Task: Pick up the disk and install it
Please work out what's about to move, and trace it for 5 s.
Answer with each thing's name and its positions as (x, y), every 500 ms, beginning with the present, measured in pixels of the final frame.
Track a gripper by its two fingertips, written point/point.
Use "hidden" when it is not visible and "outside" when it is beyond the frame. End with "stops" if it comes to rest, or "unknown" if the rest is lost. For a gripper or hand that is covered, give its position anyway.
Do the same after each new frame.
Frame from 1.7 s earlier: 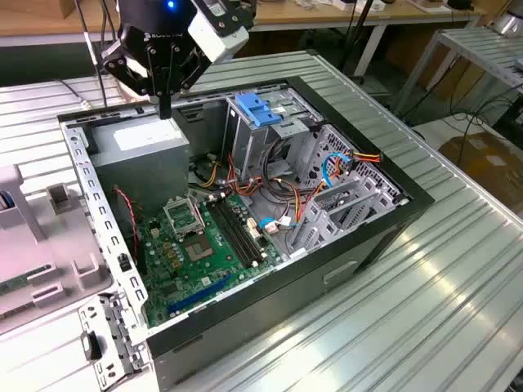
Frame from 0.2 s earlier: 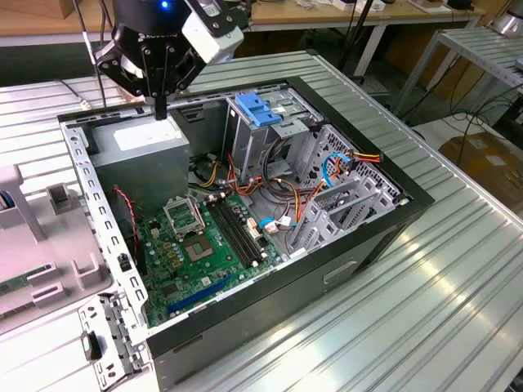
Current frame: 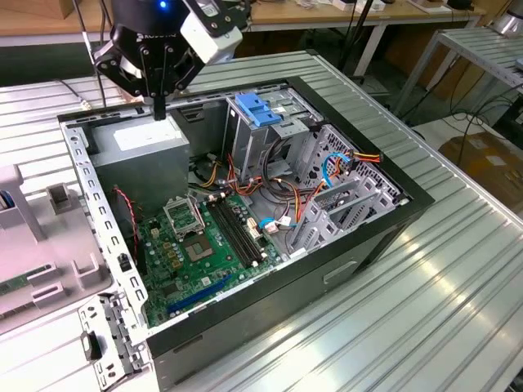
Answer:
gripper: (162, 118)/(161, 118) (160, 118)/(159, 118) (159, 118)/(158, 118) (158, 118)/(157, 119) (156, 119)/(156, 119) (155, 119)/(154, 119) (153, 119)/(153, 120) (152, 120)/(151, 120) (150, 120)/(149, 120) stops

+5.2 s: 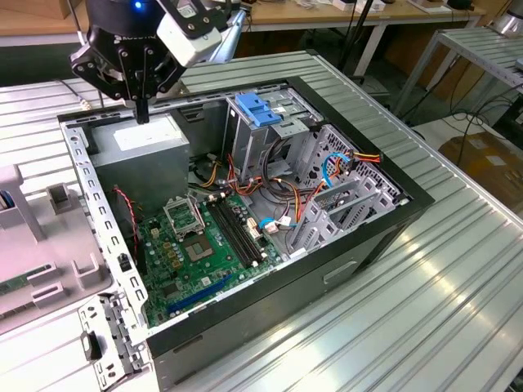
gripper: (145, 121)/(145, 121) (143, 122)/(142, 122) (141, 122)/(140, 122) (136, 123)/(136, 123) (132, 124)/(131, 124) (127, 125)/(127, 125) (123, 126)/(122, 126) (119, 127)/(119, 127) (116, 127)/(115, 128) (111, 129)/(110, 129) (108, 129)/(107, 129)

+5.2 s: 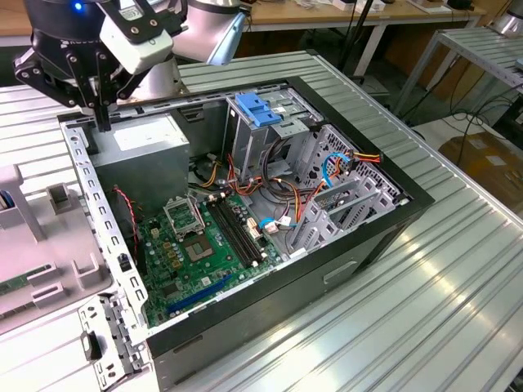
gripper: (107, 129)/(106, 130) (104, 130)/(103, 130) (101, 131)/(100, 131) (97, 131)/(97, 132) (94, 132)/(94, 132) (91, 133)/(90, 133) (86, 134)/(85, 134) (80, 135)/(80, 135) (75, 136)/(75, 136) (72, 137)/(71, 137) (68, 138)/(68, 138)

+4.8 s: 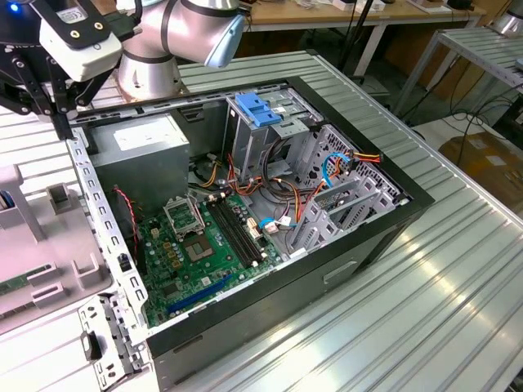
gripper: (70, 138)/(69, 138) (66, 138)/(66, 138) (63, 139)/(63, 139) (59, 140)/(59, 140) (54, 141)/(54, 141) (50, 142)/(49, 142) (46, 143)/(45, 143) (42, 143)/(42, 144) (38, 144)/(38, 144) (34, 145)/(34, 145) (29, 146)/(29, 146)

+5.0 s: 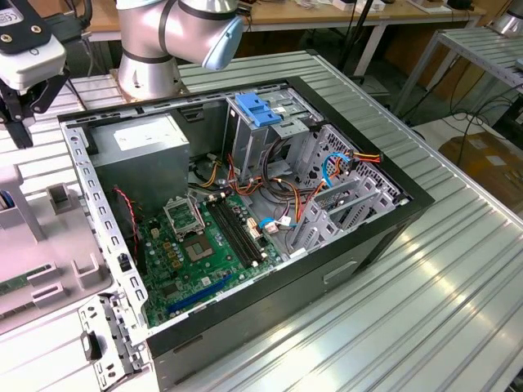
gripper: (29, 146)/(29, 146) (26, 147)/(25, 147) (22, 148)/(22, 148) (19, 149)/(18, 149) (15, 149)/(14, 150) (7, 151)/(7, 151) (2, 152)/(1, 153) outside outside outside outside

